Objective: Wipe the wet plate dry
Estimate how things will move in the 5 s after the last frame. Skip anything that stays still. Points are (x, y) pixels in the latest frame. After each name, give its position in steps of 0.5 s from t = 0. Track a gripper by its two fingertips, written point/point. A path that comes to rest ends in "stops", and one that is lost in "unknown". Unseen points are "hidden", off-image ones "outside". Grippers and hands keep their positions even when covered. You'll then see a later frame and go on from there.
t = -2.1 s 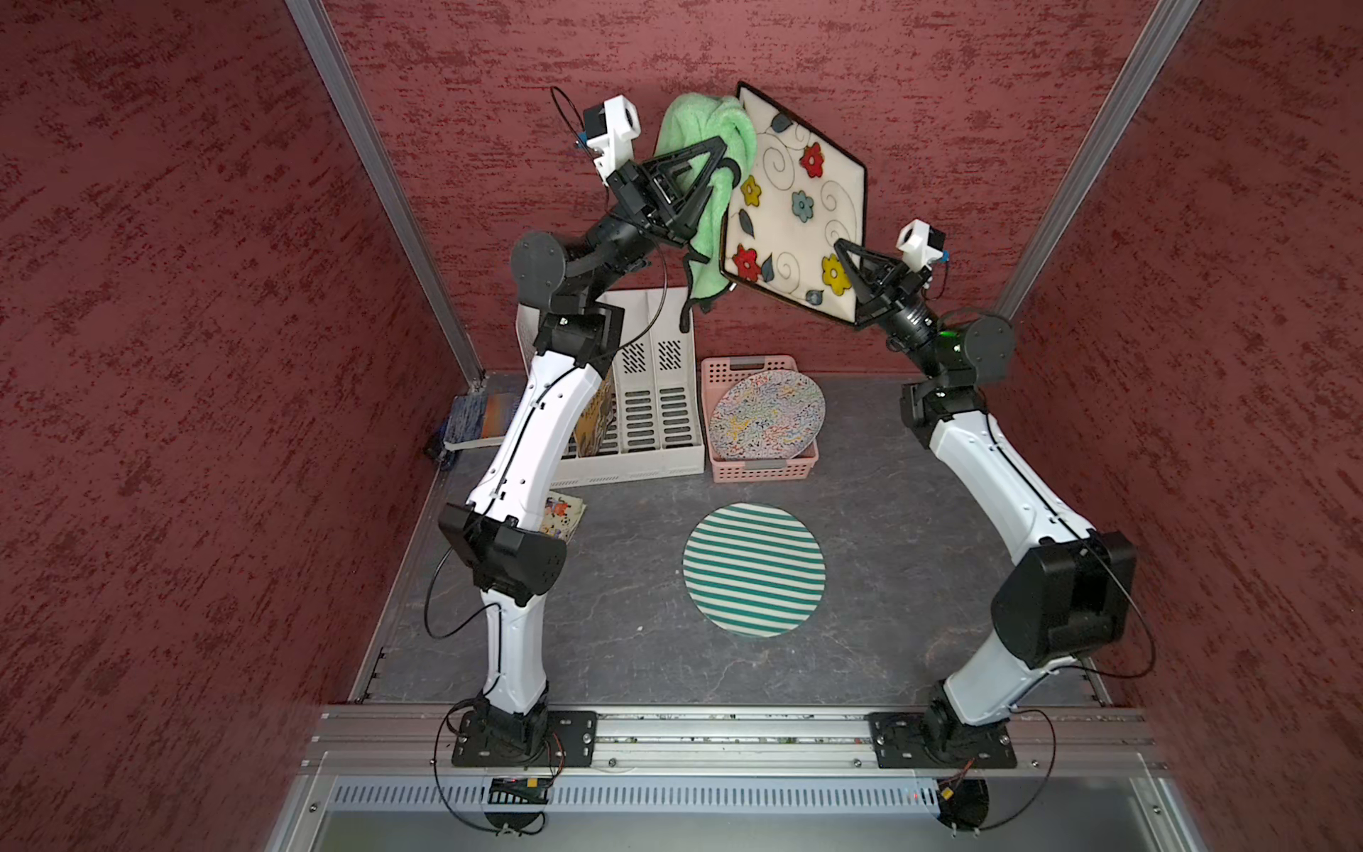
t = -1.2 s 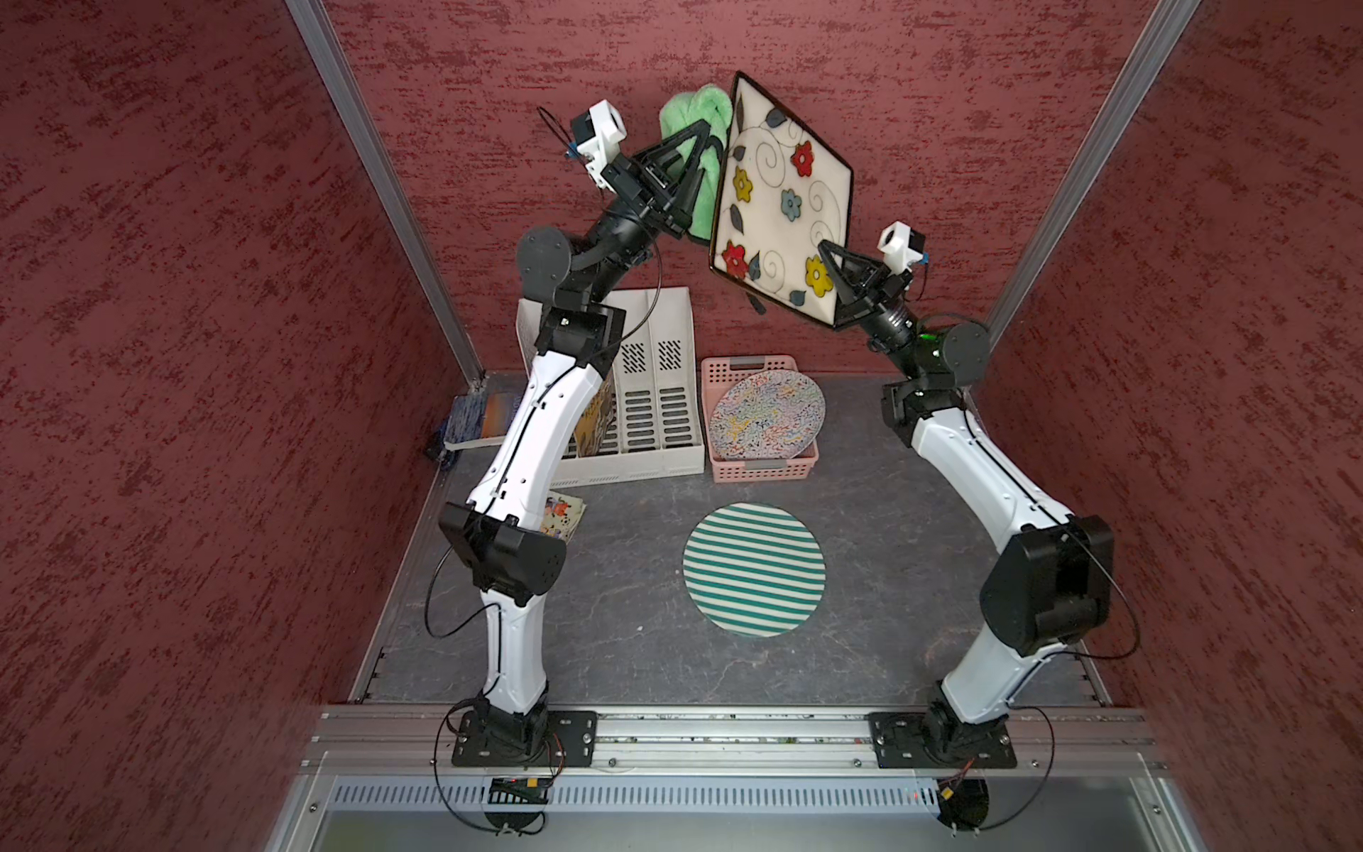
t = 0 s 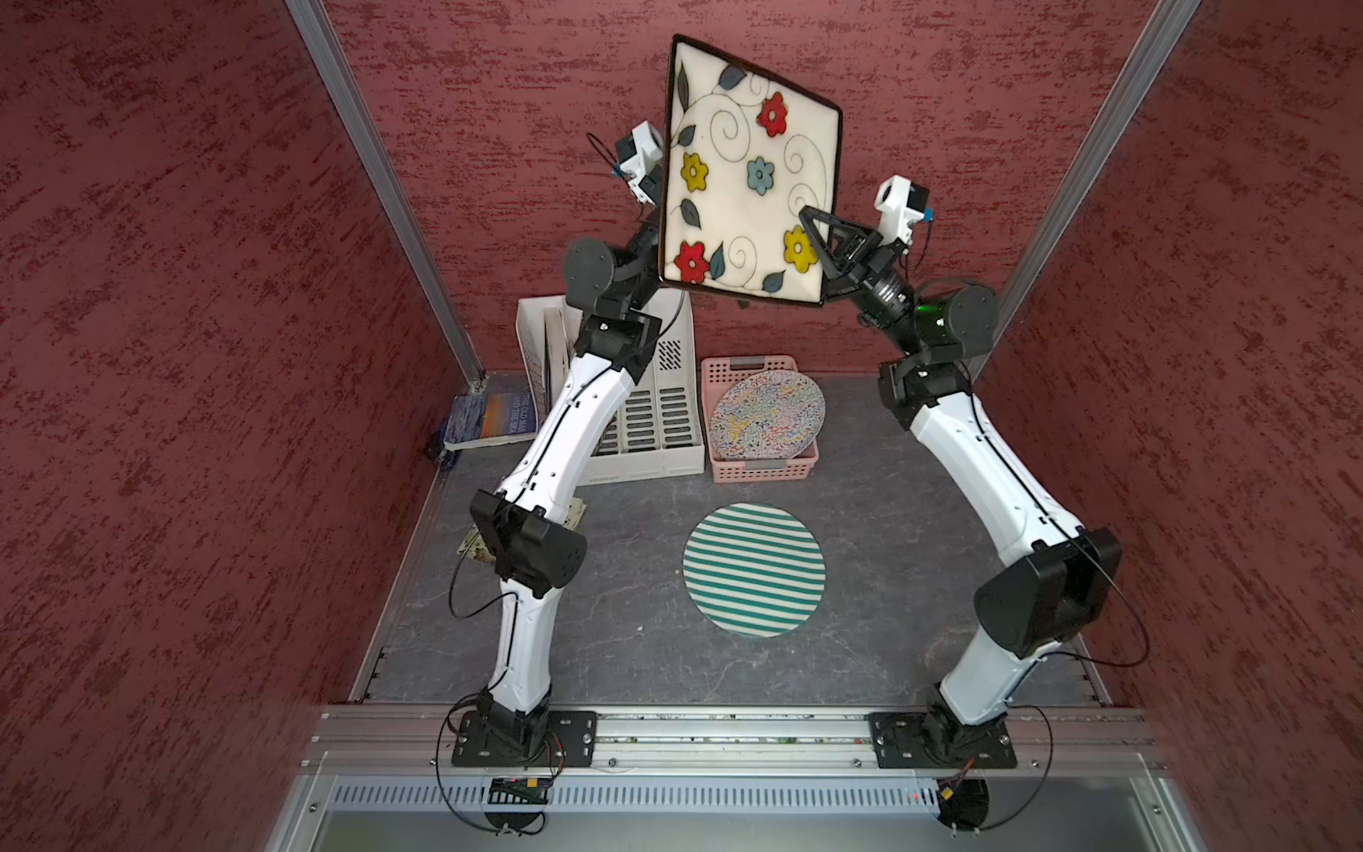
green cloth: hidden (743, 313) (749, 324) (726, 340) (696, 361) (653, 390) (681, 384) (698, 380) (709, 384) (722, 403) (719, 405)
square floral plate: (750, 173) (820, 149) (729, 263) (727, 319) (749, 427) (782, 547) (776, 563) stops
robot's left gripper: (748, 143)/(746, 140) (753, 282)/(753, 279) (749, 303)/(753, 302) (683, 295)/(686, 294) (666, 334)/(669, 333) (653, 360)/(657, 359) (680, 362)/(683, 362) (694, 350)/(697, 350) (710, 362)/(713, 362) (718, 375)/(720, 375) (715, 379)/(718, 378)
robot's right gripper: (809, 208)/(805, 211) (867, 183)/(865, 187) (753, 297)/(755, 300) (751, 340)/(754, 342) (860, 396)/(863, 399) (815, 532)/(818, 533) (805, 554)/(809, 555) (811, 506)/(847, 514) (815, 391)/(850, 411) (806, 397)/(819, 406) (804, 387)/(819, 395)

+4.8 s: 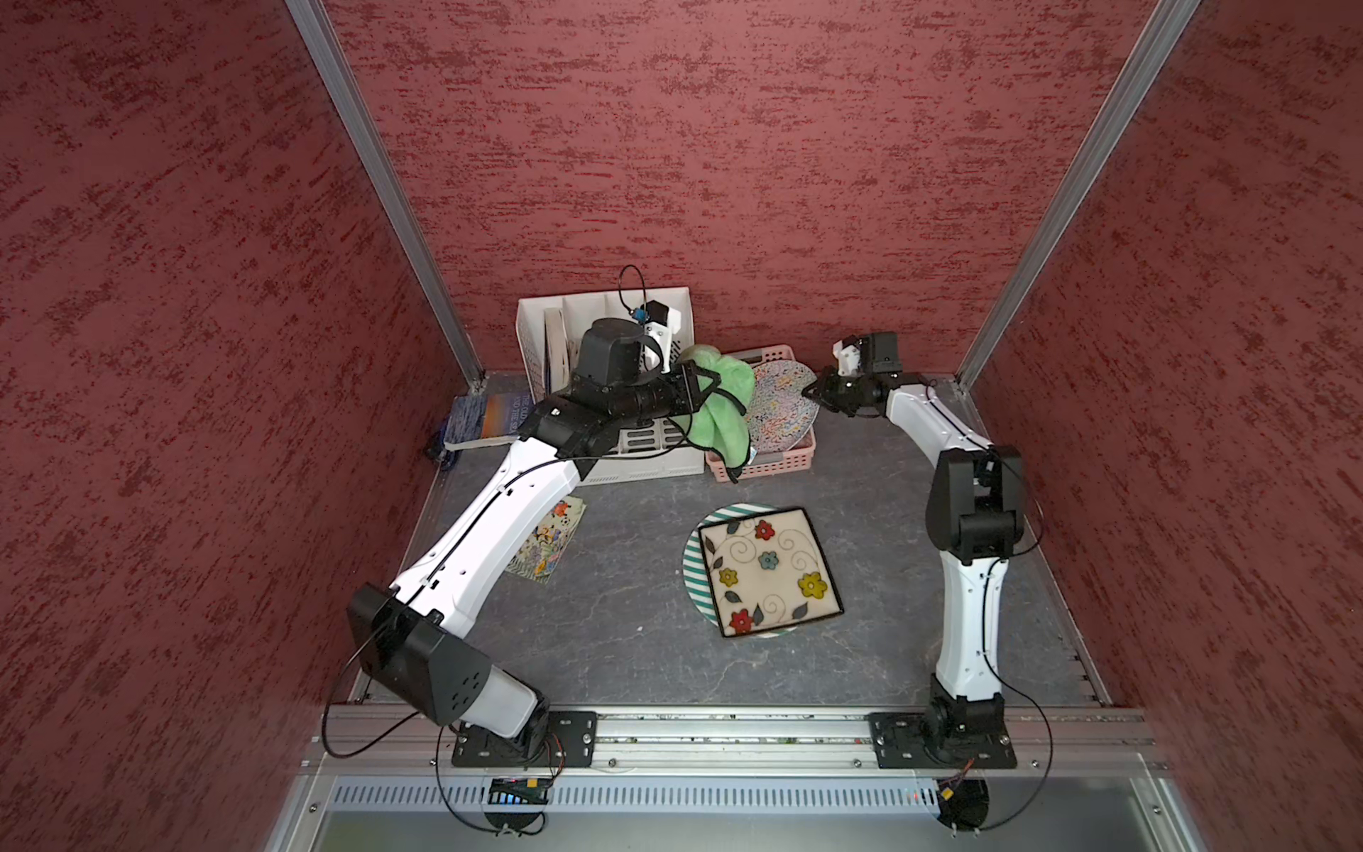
green cloth: (720, 405) (717, 406) (724, 379) (771, 354) (724, 358) (738, 342) (744, 318) (732, 288) (697, 225) hidden (692, 179)
round multicolored speckled plate: (769, 407) (767, 410) (774, 363) (745, 325) (740, 327) (737, 341) (720, 343) (727, 264) (765, 199) (748, 148) (761, 133)
robot's left gripper: (716, 379)/(718, 379) (713, 383)/(716, 383) (713, 371)/(716, 371) (783, 310)/(786, 310) (745, 353)/(749, 352) (745, 309)/(748, 309) (723, 320)/(725, 319) (719, 269)/(722, 268) (647, 163)/(646, 161) (714, 135)/(712, 133) (774, 180)/(772, 178)
robot's right gripper: (807, 392)/(810, 393) (812, 393)/(813, 393) (817, 366)/(819, 367) (816, 318)/(817, 320) (815, 303)/(816, 305) (787, 345)/(789, 346) (811, 310)/(812, 312) (836, 245)/(836, 247) (880, 216)/(878, 218) (818, 225)/(816, 227) (876, 143)/(874, 145)

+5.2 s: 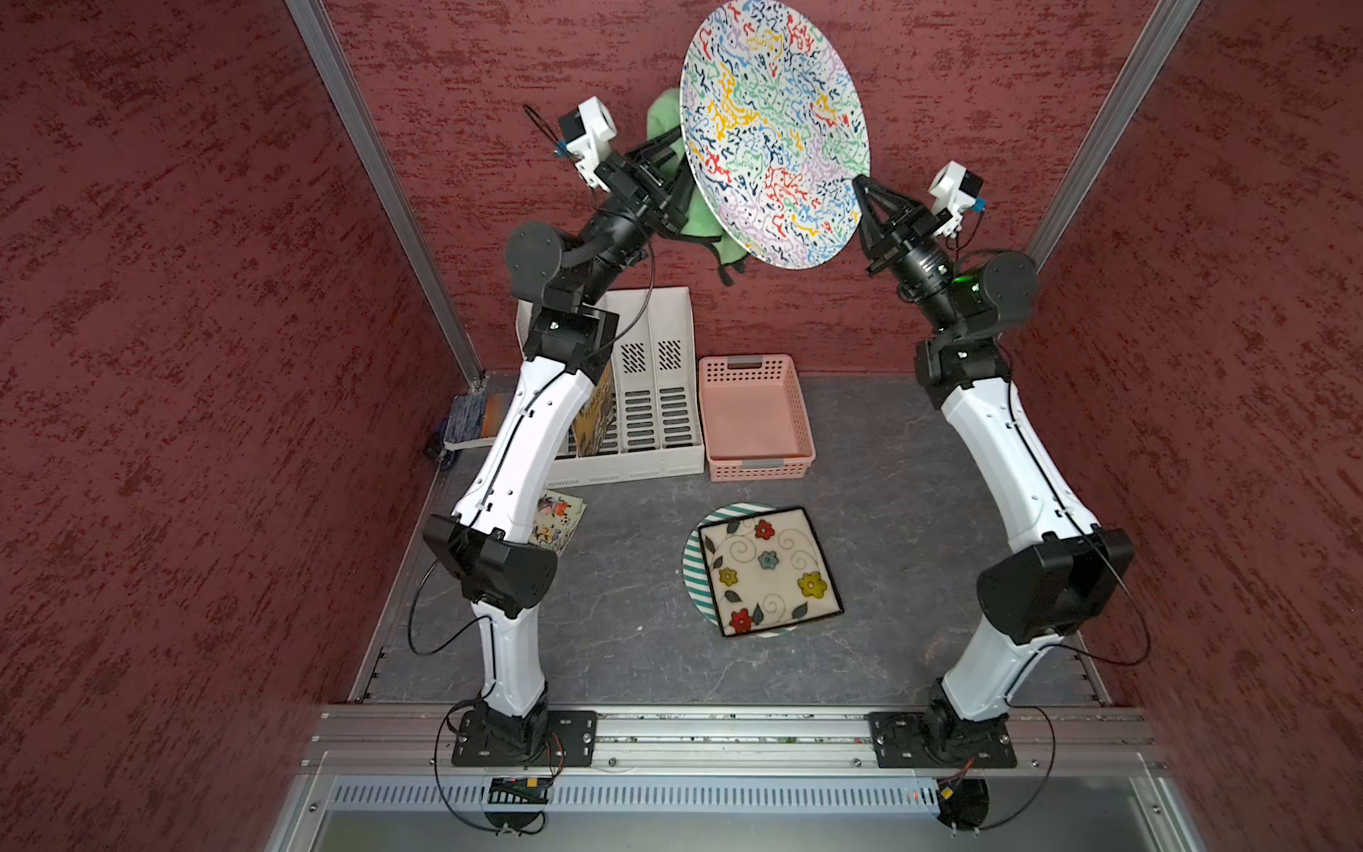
green cloth: (692, 179) (720, 192) (762, 298) (746, 286) (703, 334) (704, 301) (626, 264) (663, 199) (759, 239) hidden hidden
round multicolored speckled plate: (775, 132) (771, 106) (766, 141) (706, 243) (714, 308) (709, 342) (794, 232) (773, 207) (739, 163) (739, 180) (775, 186)
robot's left gripper: (710, 128)/(708, 126) (778, 162)/(777, 160) (757, 260)/(759, 258) (783, 269)/(787, 269) (663, 305)/(666, 304) (762, 303)/(764, 303) (617, 245)/(618, 243) (667, 133)/(665, 131) (766, 171)/(764, 169) (735, 171)/(733, 169) (782, 172)/(779, 170)
robot's right gripper: (857, 179)/(856, 181) (870, 120)/(867, 122) (858, 165)/(858, 168) (797, 209)/(798, 210) (787, 285)/(789, 286) (779, 296)/(780, 297) (882, 245)/(881, 248) (845, 235)/(843, 237) (816, 198)/(814, 200) (851, 213)/(850, 215) (890, 153)/(888, 155)

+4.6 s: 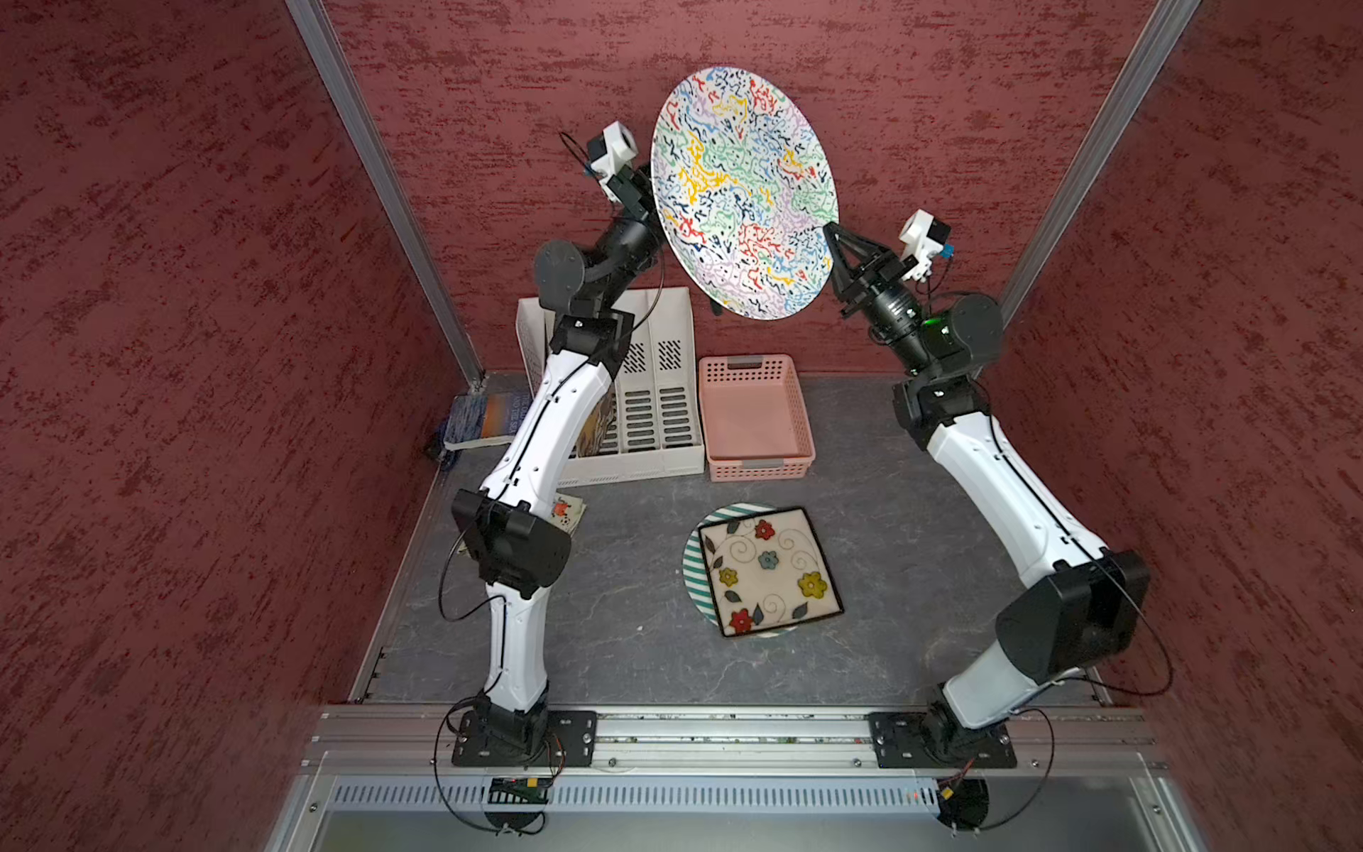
green cloth: hidden hidden (731, 320) (712, 320) (722, 290) (751, 305) (779, 320) (740, 338) (609, 357) (630, 453) (631, 525)
round multicolored speckled plate: (743, 192) (786, 183) (798, 210) (762, 284) (730, 321) (751, 284) (772, 246) (815, 283) (801, 475) (773, 573) (760, 575)
robot's left gripper: (715, 144)/(713, 142) (791, 211)/(789, 209) (722, 241)/(724, 239) (694, 297)/(697, 296) (798, 312)/(800, 312) (670, 295)/(671, 293) (727, 214)/(726, 212) (713, 306)/(712, 303) (623, 340)/(624, 338) (631, 423)/(633, 421) (635, 529)/(654, 519)
robot's right gripper: (826, 228)/(825, 230) (904, 157)/(902, 160) (877, 229)/(877, 231) (845, 255)/(847, 256) (812, 265)/(814, 266) (879, 267)/(879, 269) (851, 265)/(850, 267) (906, 283)/(905, 285) (862, 454)/(864, 455) (813, 534)/(815, 534) (820, 525)/(853, 535)

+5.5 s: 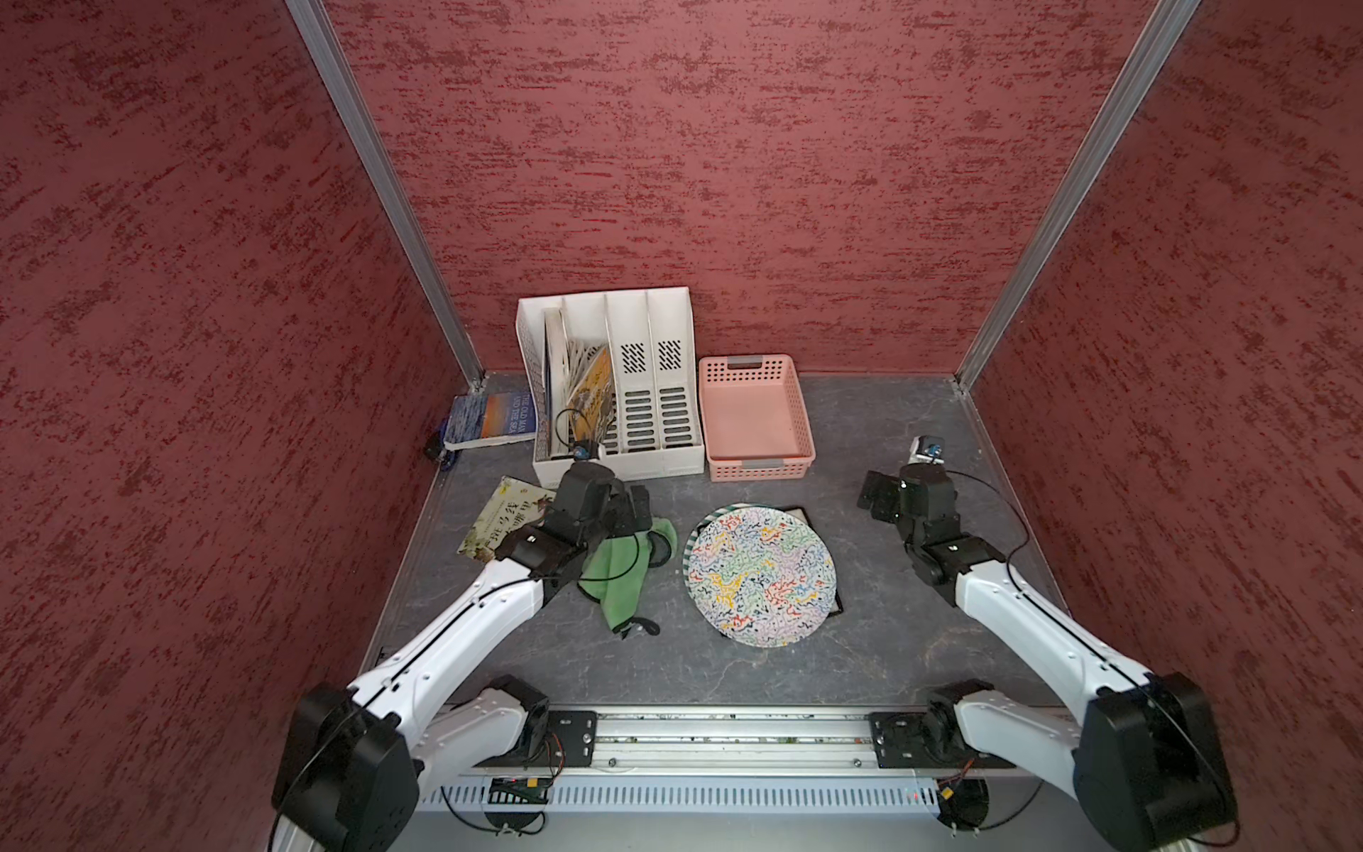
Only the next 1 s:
robot's left gripper: (594, 503)/(647, 496) (524, 490)/(575, 479) (537, 488)/(585, 485)

